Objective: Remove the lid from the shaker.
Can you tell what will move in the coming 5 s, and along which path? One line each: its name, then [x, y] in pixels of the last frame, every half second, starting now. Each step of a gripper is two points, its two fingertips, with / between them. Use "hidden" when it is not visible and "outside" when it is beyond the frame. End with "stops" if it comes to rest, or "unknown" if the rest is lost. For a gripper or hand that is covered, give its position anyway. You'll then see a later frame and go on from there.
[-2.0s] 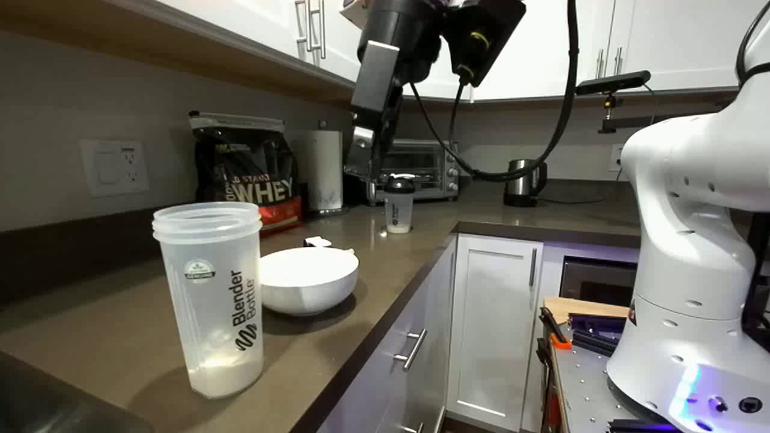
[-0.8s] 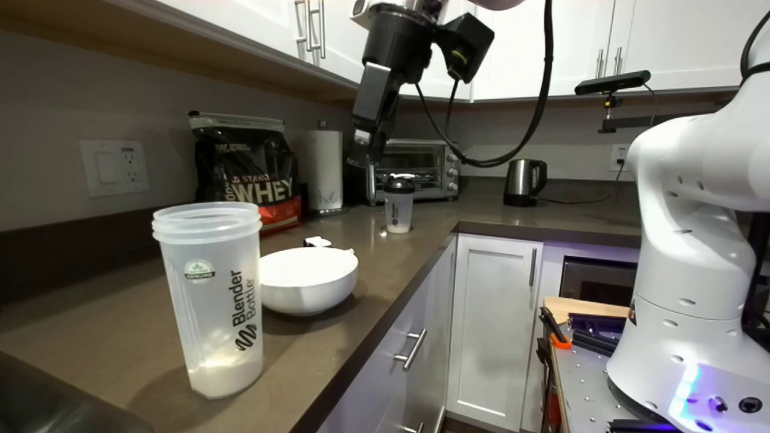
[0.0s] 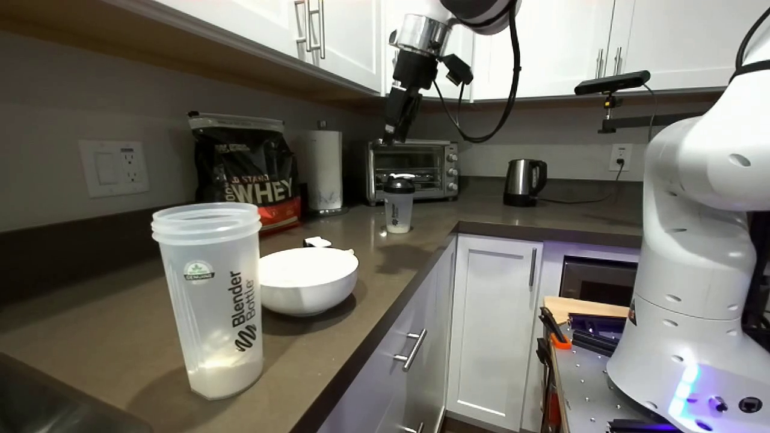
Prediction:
gripper: [400, 142]/[387, 146] [396, 146]/[387, 151] [393, 153]/[386, 159] [402, 158]/[398, 166] [413, 155]/[407, 163] [413, 161]/[407, 170] [415, 167]/[410, 175] [417, 172]/[411, 180] [411, 175]/[406, 181] stops

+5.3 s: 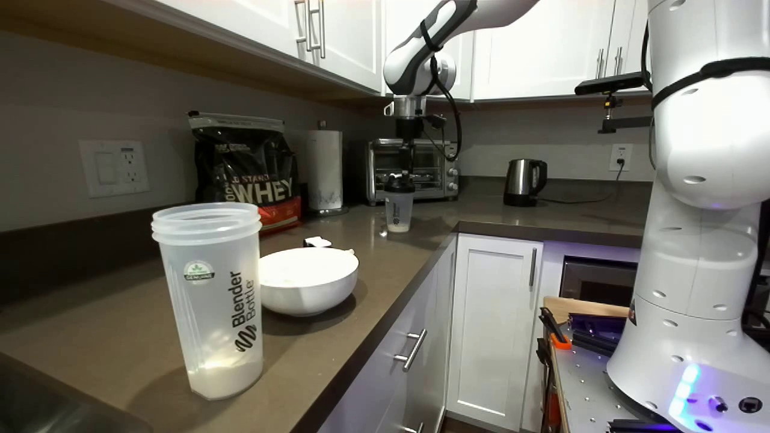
black shaker lid: [399, 183] [399, 183] [399, 183] [400, 183] [401, 183] [401, 181] [400, 173] [392, 163] [384, 161] [381, 172] [386, 214]
gripper: [409, 179]/[406, 183] [410, 178]/[406, 183] [411, 176]/[407, 180] [413, 177]/[409, 180] [414, 178]/[412, 180] [414, 177]/[412, 179] [413, 168]/[410, 169] [405, 158]/[403, 159] [398, 156]/[396, 157] [388, 155]/[387, 156] [364, 165]/[361, 167]

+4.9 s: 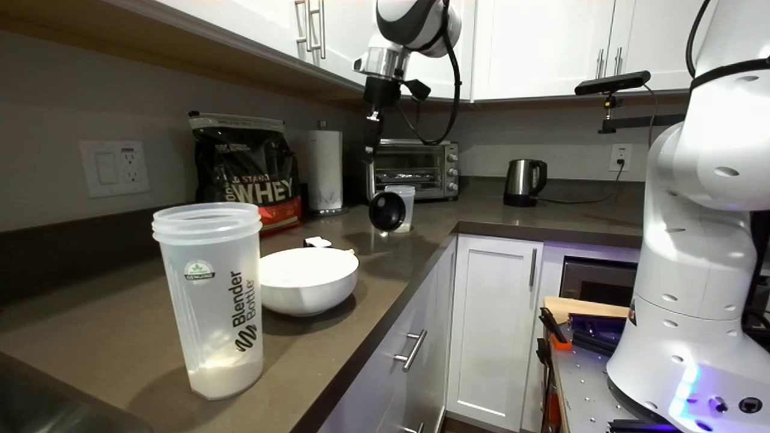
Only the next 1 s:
gripper: [369, 161]/[367, 164] [358, 171]/[355, 174] [363, 172]/[358, 175]

